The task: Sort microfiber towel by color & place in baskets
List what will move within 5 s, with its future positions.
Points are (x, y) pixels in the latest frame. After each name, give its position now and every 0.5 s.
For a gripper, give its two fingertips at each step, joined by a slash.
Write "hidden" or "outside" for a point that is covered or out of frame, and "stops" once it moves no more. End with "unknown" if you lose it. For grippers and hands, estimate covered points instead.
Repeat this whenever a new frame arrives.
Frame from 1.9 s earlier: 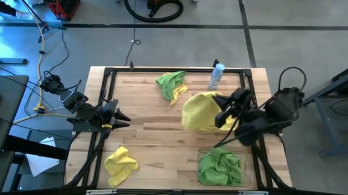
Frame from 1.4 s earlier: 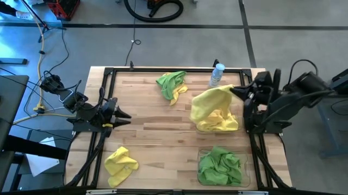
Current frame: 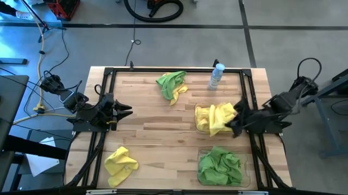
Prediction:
robot's left gripper: (132, 108)/(133, 112) (132, 110)/(133, 114) (134, 113)/(134, 117) (136, 115)/(136, 119) (136, 117)/(136, 121) (136, 117)/(136, 121) (136, 113)/(137, 117) (136, 108)/(138, 111) (137, 103)/(138, 107) (138, 99)/(138, 103) (139, 99)/(139, 103)
robot's right gripper: (226, 124)/(226, 124) (222, 118)/(222, 118) (216, 123)/(216, 123) (215, 124)/(217, 123) (217, 121)/(221, 119) (216, 120)/(220, 118) (192, 107)/(195, 104) (171, 89)/(176, 80) (167, 86)/(174, 80) (168, 86)/(175, 83) (172, 85)/(172, 85)

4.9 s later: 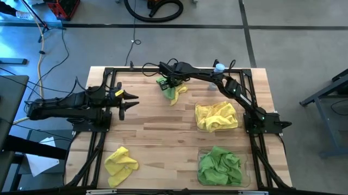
green microfiber towel: (170, 85) (173, 92) (186, 120) (203, 158) (215, 169) (217, 168) (218, 168) (217, 169) (217, 172) stops
robot's right gripper: (172, 86)/(172, 85) (179, 85)/(179, 85) (192, 115)/(192, 115) (209, 154)/(209, 154) (231, 171)/(231, 171) (215, 170)/(215, 170) (214, 169)/(215, 169) (209, 174)/(216, 173) (219, 163)/(227, 161) (214, 155)/(221, 152) (216, 155)/(217, 154)

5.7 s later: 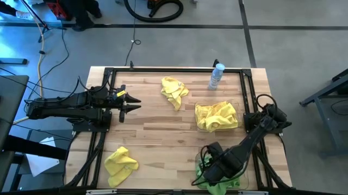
robot's right gripper: (215, 163)/(215, 163) (217, 164)/(217, 164) (210, 161)/(213, 161) (215, 160)/(221, 159) (213, 179)/(218, 178) (216, 175)/(221, 174) (216, 174)/(221, 174) (221, 170)/(226, 169) (215, 162)/(220, 161) (201, 141)/(206, 139) (197, 118)/(197, 118)

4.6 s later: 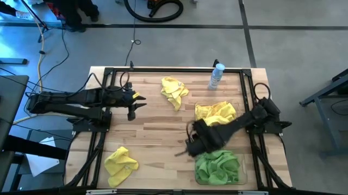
yellow microfiber towel: (120, 166) (120, 166) (120, 166) (120, 166) (120, 166) (120, 166) (131, 159) (142, 151) (169, 135) (200, 118) (208, 118)
robot's left gripper: (146, 99)/(147, 104) (144, 98)/(145, 103) (151, 107)/(152, 111) (133, 122)/(137, 126) (119, 139)/(123, 142) (114, 148)/(120, 154) (114, 150)/(118, 156) (133, 154)/(133, 154) (163, 128)/(163, 128) (206, 111)/(206, 111) (221, 112)/(221, 112)
robot's right gripper: (198, 135)/(202, 133) (199, 113)/(199, 113) (214, 109)/(214, 109) (222, 106)/(222, 106) (222, 106)/(222, 106) (222, 106)/(222, 106) (221, 106)/(221, 106) (221, 106)/(221, 106) (223, 110)/(223, 110) (228, 107)/(228, 107) (232, 97)/(232, 97)

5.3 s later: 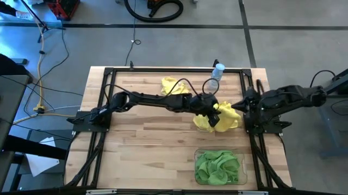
robot's left gripper: (220, 112)/(220, 112) (218, 105)/(221, 109) (202, 98)/(204, 104) (176, 99)/(178, 105) (157, 95)/(159, 101) (152, 104)/(153, 108) (144, 111)/(144, 111) (138, 112)/(138, 112) stops
robot's right gripper: (231, 107)/(231, 107) (226, 112)/(226, 112) (216, 110)/(216, 110) (209, 120)/(209, 119) (207, 122)/(207, 122) (207, 119)/(207, 119) (207, 119)/(207, 119) (207, 119)/(207, 119) (210, 117)/(210, 117) (218, 108)/(218, 108) (217, 114)/(217, 114)

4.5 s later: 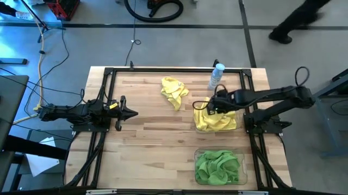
robot's right gripper: (218, 108)/(218, 108) (217, 114)/(217, 114) (219, 107)/(219, 107) (209, 108)/(209, 108) (207, 117)/(207, 117) (208, 119)/(208, 119) (209, 117)/(209, 117) (204, 116)/(204, 116) (208, 111)/(208, 111) (193, 95)/(193, 95) (176, 92)/(177, 89)

